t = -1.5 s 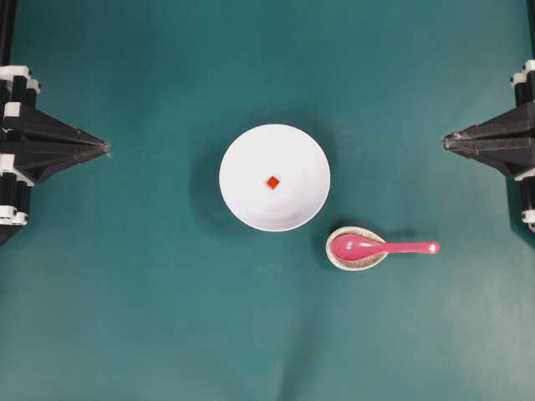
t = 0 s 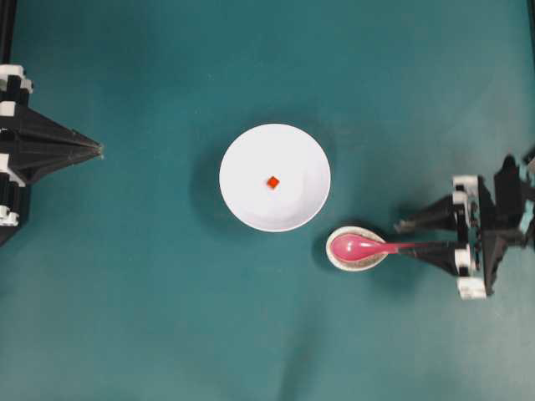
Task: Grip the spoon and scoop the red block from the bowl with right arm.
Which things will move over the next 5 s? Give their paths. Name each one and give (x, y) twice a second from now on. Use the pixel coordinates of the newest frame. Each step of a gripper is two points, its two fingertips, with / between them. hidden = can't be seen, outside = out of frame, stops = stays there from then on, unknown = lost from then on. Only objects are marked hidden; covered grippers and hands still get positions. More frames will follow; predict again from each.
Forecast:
pink spoon: (383, 247) (383, 247) (383, 247) (381, 249) (373, 246) (350, 216) (326, 178) (313, 171) (306, 177) (286, 176) (265, 177)
small red block: (273, 182) (273, 182) (273, 182) (273, 182) (273, 182) (273, 182) (273, 182) (273, 182) (270, 182) (252, 181) (236, 185)
robot's left gripper: (81, 132)/(81, 141) (85, 133)/(84, 142) (87, 133)/(86, 141) (92, 134)/(91, 143) (93, 134)/(93, 143) (93, 134)/(93, 143) stops
robot's right gripper: (404, 262)/(403, 220) (416, 272)/(415, 230) (417, 272)/(415, 230) (412, 269)/(411, 239) (408, 274)/(407, 245) (392, 243)/(392, 214) (366, 185)/(371, 162) (334, 181)/(341, 157) (331, 186)/(337, 159) (301, 181)/(307, 155) (286, 185)/(293, 159)

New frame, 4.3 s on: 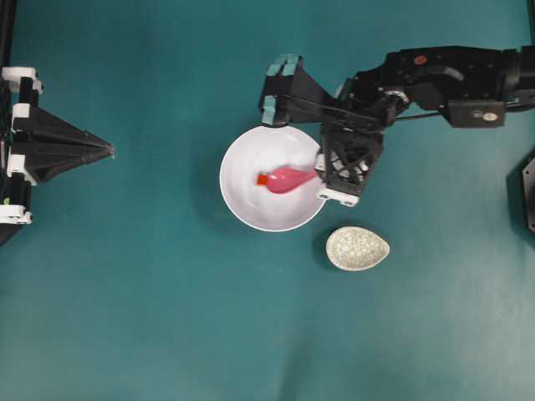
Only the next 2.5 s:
pink spoon: (297, 178) (267, 173) (264, 183) (280, 177) (295, 171) (282, 165)
small red block: (262, 180) (235, 183) (237, 188) (254, 178) (271, 169) (253, 164)
robot's right gripper: (318, 186)/(323, 160) (288, 180)/(294, 154) (286, 192)/(292, 166) (293, 192)/(300, 166) (324, 188)/(329, 162) (322, 184)/(324, 152)

